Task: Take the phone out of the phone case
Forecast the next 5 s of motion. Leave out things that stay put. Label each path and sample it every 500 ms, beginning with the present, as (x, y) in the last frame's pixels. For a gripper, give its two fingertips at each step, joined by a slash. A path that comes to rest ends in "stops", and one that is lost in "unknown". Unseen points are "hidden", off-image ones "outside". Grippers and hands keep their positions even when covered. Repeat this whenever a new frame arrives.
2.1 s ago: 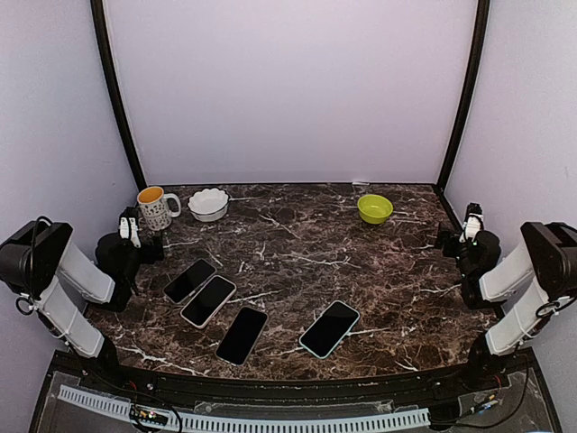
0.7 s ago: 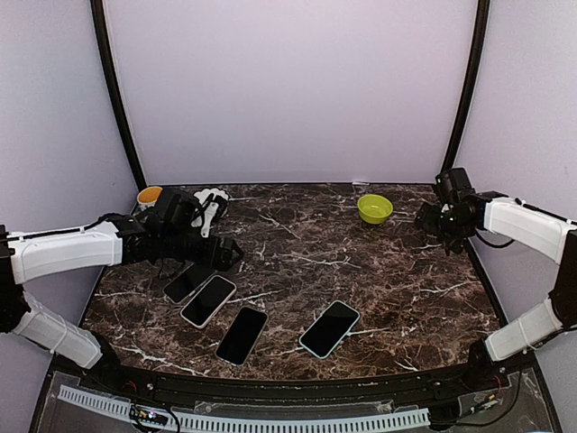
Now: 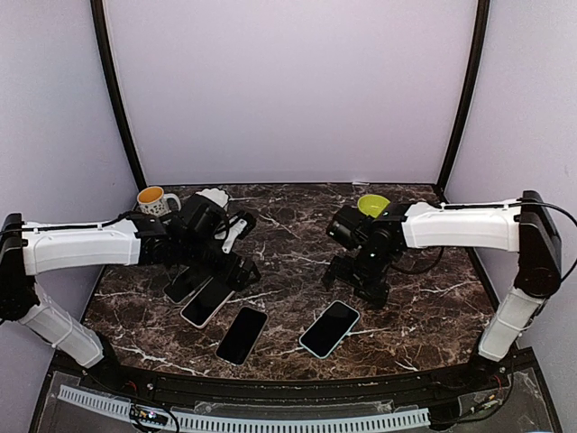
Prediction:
black smartphone: (329, 328) (329, 328) (329, 328) (326, 325) (323, 318) (318, 298) (318, 287) (316, 285) (316, 279) (304, 266) (291, 268)
light blue phone case: (329, 328) (329, 328) (329, 328) (326, 325) (323, 318) (318, 298) (318, 287) (316, 285) (316, 279) (304, 266) (291, 268)
robot's left gripper: (234, 261)/(259, 278) (211, 261)/(235, 284) (207, 262)/(232, 285) (207, 263)/(231, 286) (234, 271)/(254, 288) (271, 287)/(283, 296) (287, 289)/(295, 295) (294, 291)/(298, 293) (298, 289)/(299, 290) (280, 271)/(281, 273) (262, 271)/(262, 274)
robot's right gripper: (331, 288)/(367, 306) (320, 307)/(355, 324) (320, 314)/(355, 330) (323, 315)/(351, 328) (319, 299)/(347, 313) (312, 278)/(340, 291) (311, 263)/(337, 277) (309, 262)/(335, 276) (314, 250)/(347, 265) (338, 241)/(368, 235) (345, 294)/(355, 260)

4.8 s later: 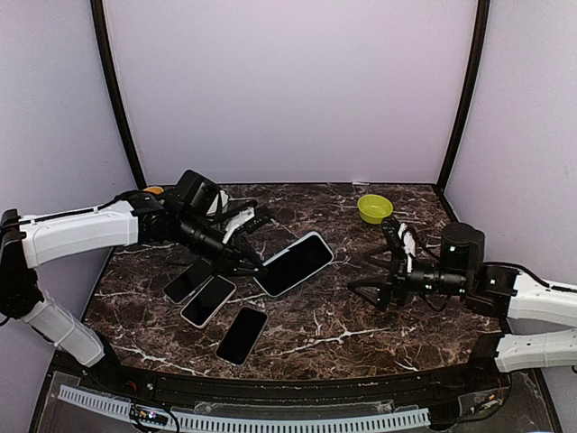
black smartphone: (293, 263) (289, 279) (290, 289) (289, 292) (295, 296) (304, 301) (299, 308) (294, 311) (292, 314) (290, 319) (289, 324)
light blue phone case: (293, 263) (289, 278) (290, 287) (289, 291) (295, 294) (304, 297) (298, 305) (293, 308) (291, 312) (290, 318) (288, 325)
robot's left gripper: (265, 269)/(265, 272) (258, 282)/(257, 286) (261, 289)/(260, 293) (260, 295)/(259, 299) (258, 266)/(247, 308) (255, 289)/(240, 326) (260, 304)/(248, 329) (263, 315)/(255, 329) (260, 320)/(254, 329) (258, 324)/(253, 333) (259, 330)/(253, 339)
robot's right gripper: (349, 285)/(364, 257) (323, 308)/(324, 271) (308, 304)/(306, 286) (306, 294)/(305, 290) (314, 296)/(314, 292) (322, 301)/(321, 296) (315, 303)/(314, 298) (311, 310)/(310, 305) (310, 314)/(309, 309) (309, 318)/(307, 313) (309, 323)/(307, 318)

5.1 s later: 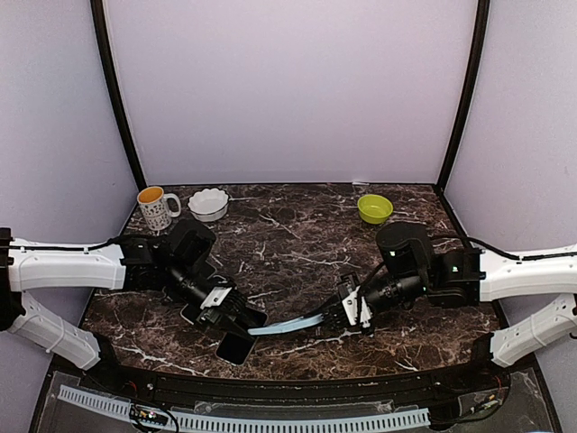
black smartphone: (288, 325) (288, 333) (285, 343) (284, 325) (282, 293) (279, 255) (275, 258) (270, 262) (269, 264) (268, 269) (267, 270)
light blue phone case: (288, 326) (286, 335) (284, 346) (283, 325) (281, 291) (279, 250) (275, 254) (270, 257) (269, 259) (268, 263) (267, 264)
robot's left gripper: (259, 331)/(253, 340) (258, 340)/(252, 348) (255, 352)/(249, 359) (259, 325)/(248, 346) (233, 260)/(233, 280) (226, 256)/(226, 275) (223, 256)/(222, 275) (221, 257)/(221, 275) stops
robot's right gripper: (309, 324)/(307, 319) (307, 332)/(305, 327) (303, 345)/(301, 340) (299, 329)/(297, 324) (310, 278)/(311, 273) (296, 262)/(298, 256) (290, 267)/(291, 262) (287, 269)/(288, 263) (286, 270)/(287, 265) (285, 275)/(286, 269) (285, 276)/(286, 270)

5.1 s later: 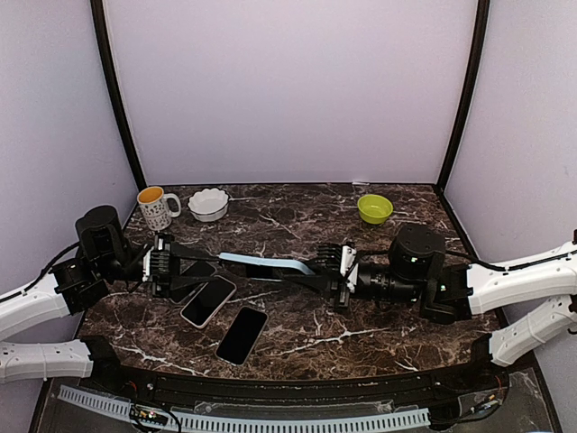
black smartphone: (267, 271) (263, 274) (260, 274) (256, 273) (253, 272) (248, 271) (253, 278) (263, 292) (264, 301) (264, 306) (263, 307)
light blue phone case: (267, 264) (264, 267) (261, 269) (258, 269) (254, 269) (249, 268) (255, 276) (266, 290) (266, 299) (266, 304) (265, 305)
robot's left gripper: (219, 259)/(218, 277) (220, 262)/(219, 280) (222, 264)/(221, 282) (224, 271)/(223, 283) (225, 271)/(225, 275) (229, 272)/(228, 276) (236, 265)/(235, 269) (243, 294)/(242, 298) (243, 292)/(242, 296) (243, 297)/(242, 300) (242, 298)/(241, 301)
robot's right gripper: (284, 277)/(285, 271) (283, 280)/(284, 275) (276, 284)/(277, 278) (268, 289)/(269, 282) (270, 328)/(271, 266) (283, 302)/(300, 254) (244, 282)/(272, 249) (242, 287)/(271, 263) (237, 307)/(264, 283) (240, 299)/(260, 282) (242, 297)/(262, 277)

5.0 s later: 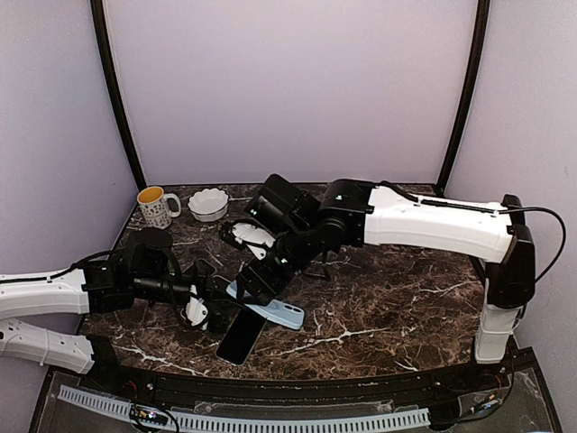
black smartphone: (263, 307) (262, 304) (261, 299) (258, 297) (256, 298) (254, 302) (253, 290) (255, 280) stops
light blue phone case: (265, 305) (265, 303) (264, 298) (262, 295) (264, 296) (276, 300) (304, 288) (322, 267) (310, 243) (296, 229) (298, 232)
robot's left gripper: (242, 298)/(241, 301) (243, 297)/(242, 301) (242, 293)/(241, 296) (239, 291)/(238, 295) (237, 291)/(236, 295) (236, 294)/(236, 297) (238, 285)/(238, 289) (235, 272)/(235, 276) stops
robot's right gripper: (242, 297)/(262, 277) (237, 295)/(257, 274) (240, 291)/(255, 274) (244, 292)/(256, 278) (249, 296)/(257, 286) (268, 296)/(269, 294) (288, 289)/(290, 287) (332, 257)/(334, 257) (310, 233)/(313, 234) (294, 203)/(310, 212) (327, 173)/(350, 174)

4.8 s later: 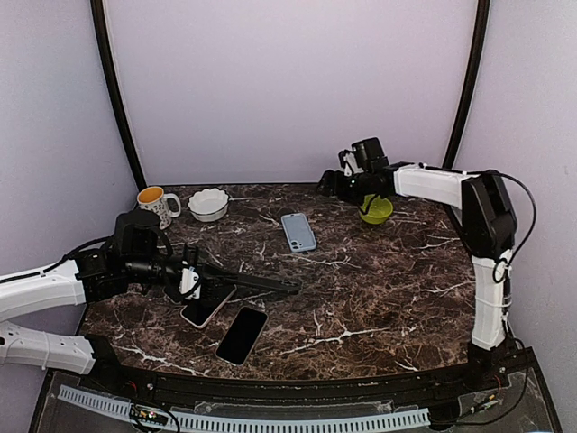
black smartphone: (257, 282) (258, 284) (263, 284) (274, 283) (282, 284) (287, 286) (309, 270) (335, 252) (338, 241) (331, 237) (325, 232)
robot's left gripper: (236, 276)/(235, 280) (237, 277)/(237, 282) (244, 278)/(243, 282) (252, 277)/(252, 281) (255, 279)/(254, 283) (254, 282)/(253, 286) (253, 251)/(247, 300) (246, 235)/(248, 284) (242, 227)/(248, 274) stops
robot's right gripper: (316, 190)/(338, 197) (333, 191)/(359, 181) (332, 215)/(352, 190) (325, 288)/(331, 248) (311, 295)/(314, 277) (307, 289)/(307, 286) (321, 281)/(322, 279) (355, 253)/(357, 251) (346, 247)/(347, 245) (335, 240)/(336, 238) (332, 233)/(332, 231)

